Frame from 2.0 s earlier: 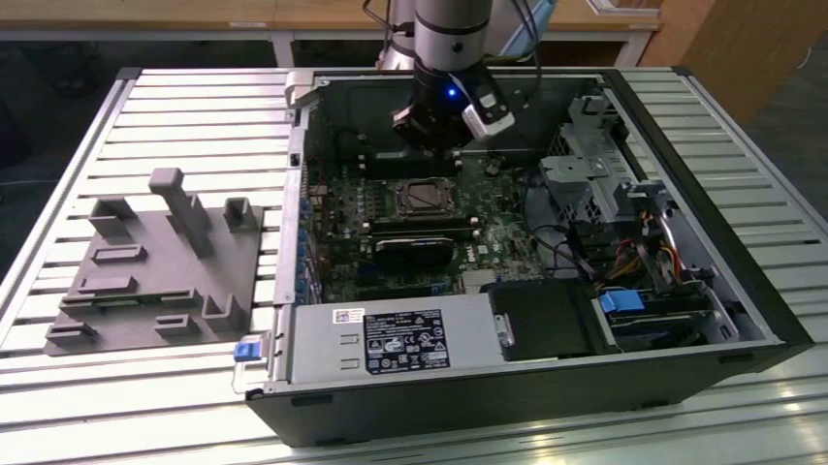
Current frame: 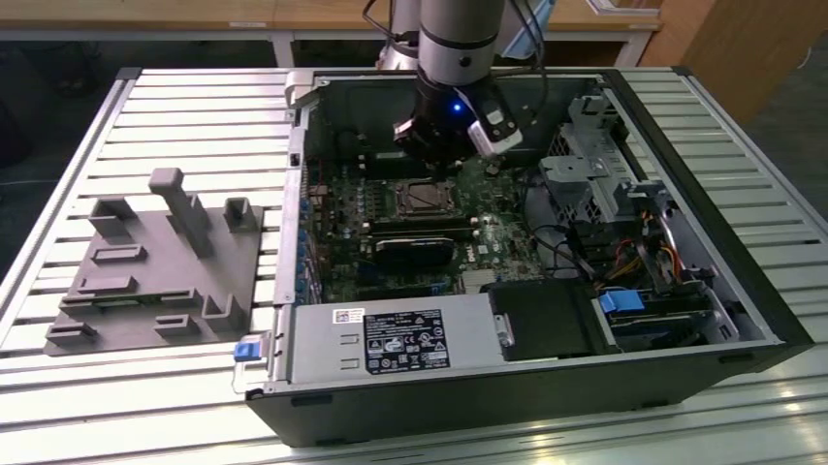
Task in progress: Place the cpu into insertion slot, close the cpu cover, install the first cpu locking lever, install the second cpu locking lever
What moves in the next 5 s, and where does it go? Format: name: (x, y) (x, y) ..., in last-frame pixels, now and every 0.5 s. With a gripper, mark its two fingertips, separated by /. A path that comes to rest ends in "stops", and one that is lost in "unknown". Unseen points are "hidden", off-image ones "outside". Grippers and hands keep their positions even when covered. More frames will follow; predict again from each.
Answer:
gripper: (437, 186)/(437, 186) (438, 193)/(438, 193) (440, 199)/(439, 199) (440, 203)/(439, 203) (440, 207)/(439, 207) (432, 211)/(432, 211) (425, 212)/(424, 212) (423, 215)/(422, 215) (419, 216)/(418, 216) (410, 217)/(410, 217) (409, 216)/(409, 216)

